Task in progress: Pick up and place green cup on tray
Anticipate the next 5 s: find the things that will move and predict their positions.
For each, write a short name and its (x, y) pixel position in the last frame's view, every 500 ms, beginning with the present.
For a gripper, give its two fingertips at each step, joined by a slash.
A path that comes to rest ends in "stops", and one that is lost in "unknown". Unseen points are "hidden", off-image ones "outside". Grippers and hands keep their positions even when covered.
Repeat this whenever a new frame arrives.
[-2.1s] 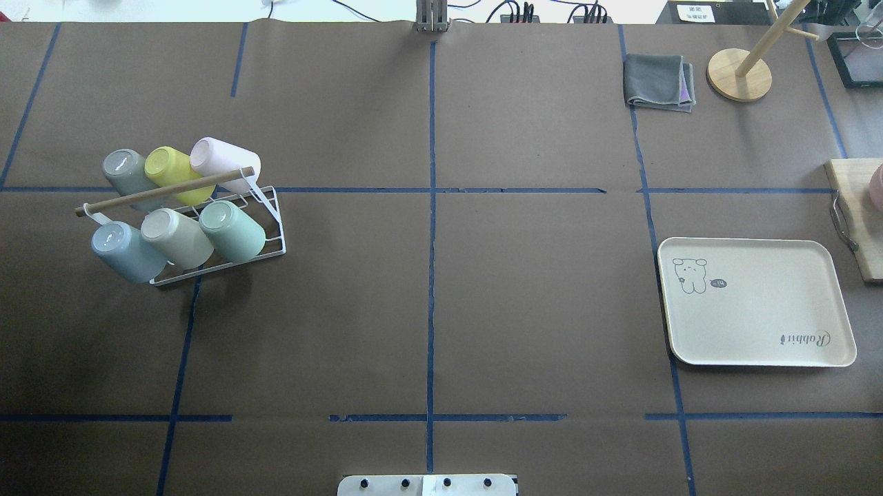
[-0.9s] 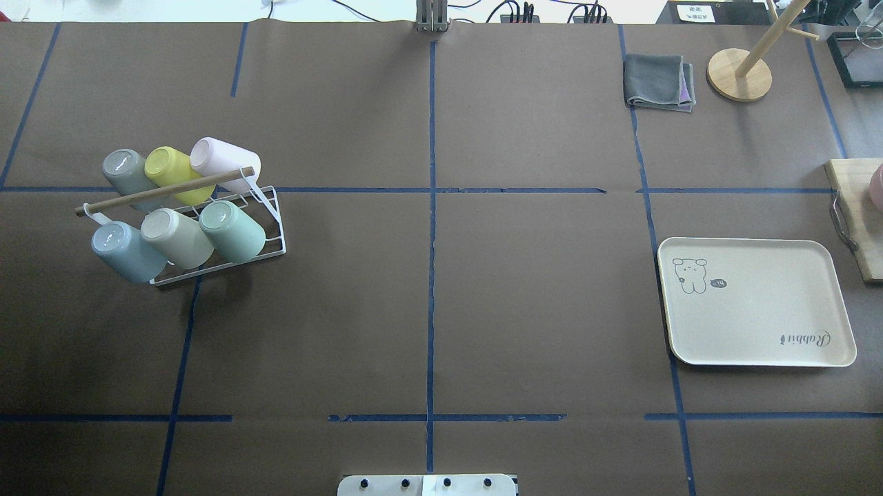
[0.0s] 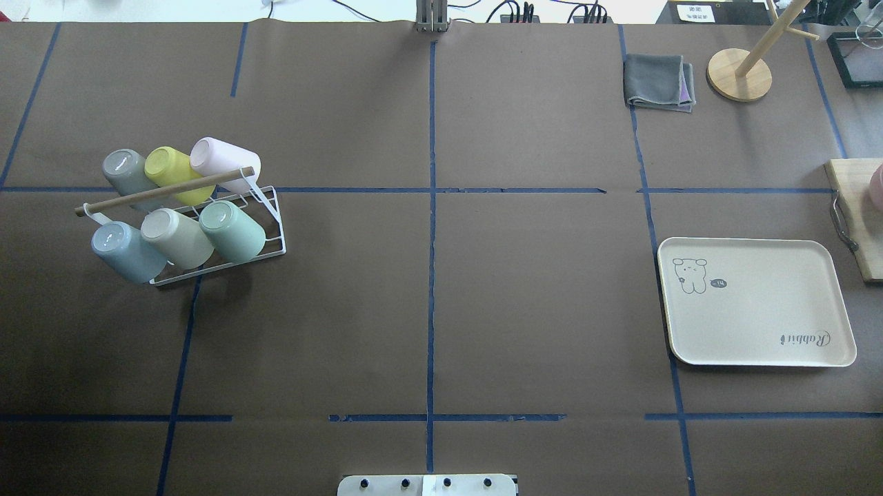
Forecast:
robot's right gripper: outside outside outside outside (870, 278)/outside (833, 295)/(880, 298) (821, 298)/(867, 301) (824, 301)/(861, 304) (825, 304)/(858, 306) (836, 305)/(841, 306) (832, 301)/(834, 302)

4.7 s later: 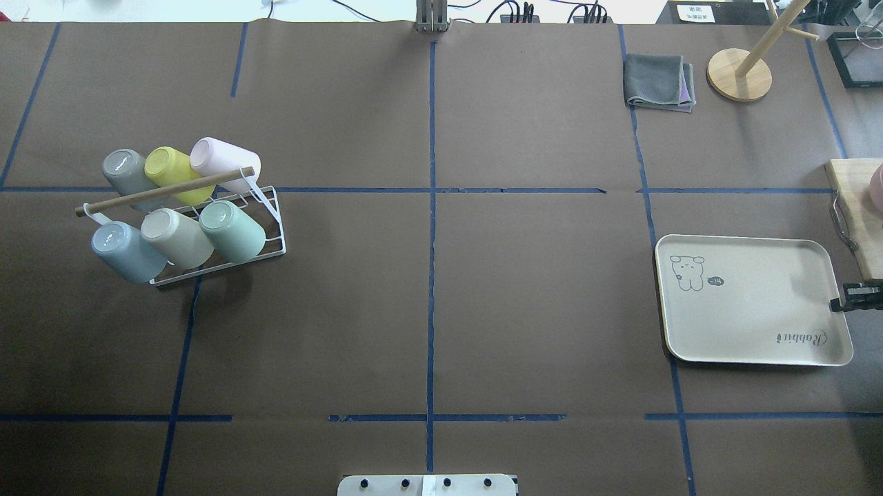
cream rabbit tray: (753, 299) (748, 293) (749, 256) (670, 200) (562, 209) (457, 266) (428, 282) stops
robot's right gripper: (836, 305)/(838, 305) (830, 297)/(832, 297) (844, 264)/(846, 264) (779, 204)/(781, 205) (646, 232)/(648, 233) (545, 275)/(547, 275) (519, 282)/(521, 282) (512, 280)/(516, 280) (502, 257)/(542, 261) (566, 199)/(621, 206) (666, 164)/(724, 157)

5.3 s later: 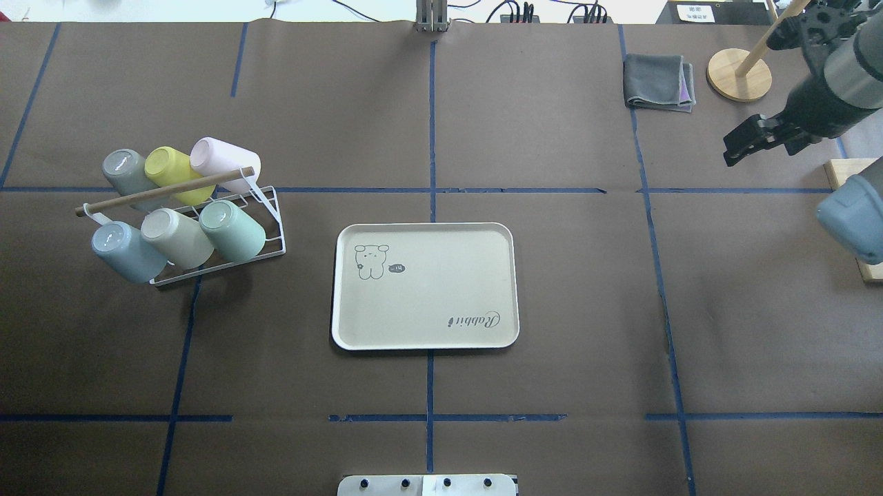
robot's left gripper: outside outside outside (29, 120)/(42, 196) (126, 165)/(92, 225) (199, 181)/(142, 221) (228, 199)/(168, 231) (255, 213)/(198, 239) (269, 217)/(214, 240) (263, 209)/(208, 231) (261, 213)/(209, 234)
robot's right gripper: (724, 160)/(781, 150) (808, 174)/(864, 162) (835, 180)/outside (838, 181)/outside (843, 186)/outside (841, 189)/outside stops

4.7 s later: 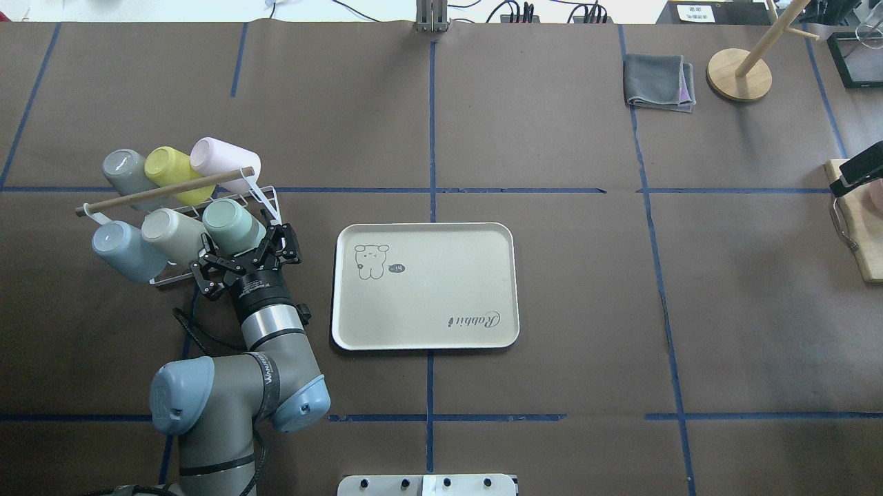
mint green cup: (236, 229) (234, 227) (232, 225) (230, 222) (224, 213) (222, 210) (222, 209) (224, 212) (218, 205) (205, 197) (185, 178)
robot's left gripper: (262, 211)/(208, 233) (259, 210)/(207, 232) (253, 201)/(200, 223) (245, 199)/(205, 216) (238, 188)/(201, 205) (238, 184)/(202, 201) (238, 184)/(201, 201) (242, 188)/(205, 205) (238, 182)/(200, 200) (227, 174)/(186, 192) (199, 141)/(161, 169)

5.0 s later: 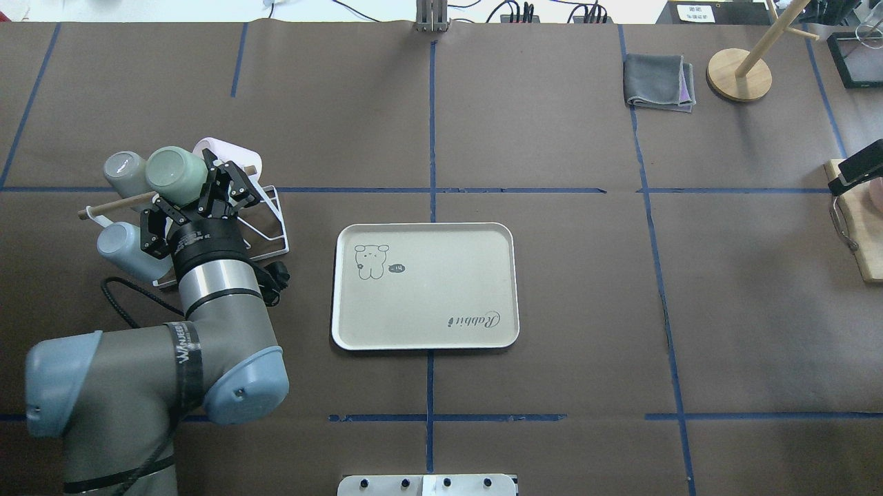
mint green cup: (185, 178) (196, 171) (303, 191) (372, 206) (407, 223) (416, 238) (421, 244) (421, 247) stops
robot's left gripper: (199, 141)/(161, 169) (228, 143)/(221, 188) (300, 167)/(323, 210) (371, 181)/(401, 213) (397, 204)/(428, 230) (410, 226)/(440, 248) (414, 232)/(443, 253) (414, 232)/(444, 253) (418, 236)/(447, 257) stops

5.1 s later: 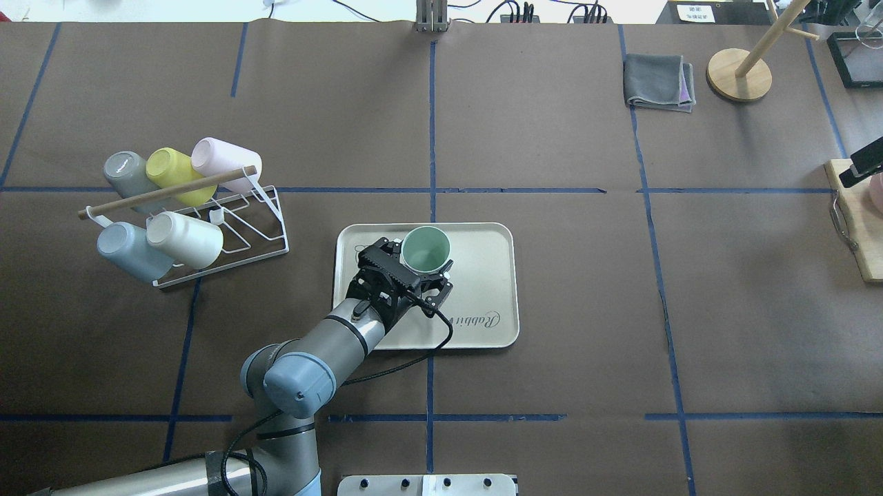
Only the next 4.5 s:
robot's left gripper: (416, 238)/(450, 262) (414, 237)/(452, 264) (414, 235)/(456, 265) (425, 212)/(471, 244) (410, 151)/(459, 185) (339, 72)/(391, 103) (120, 5)/(172, 28) outside outside outside
robot's right gripper: (846, 181)/outside (847, 180)/outside (848, 180)/outside (848, 178)/outside (853, 173)/outside (857, 162)/outside (864, 157)/outside outside outside outside

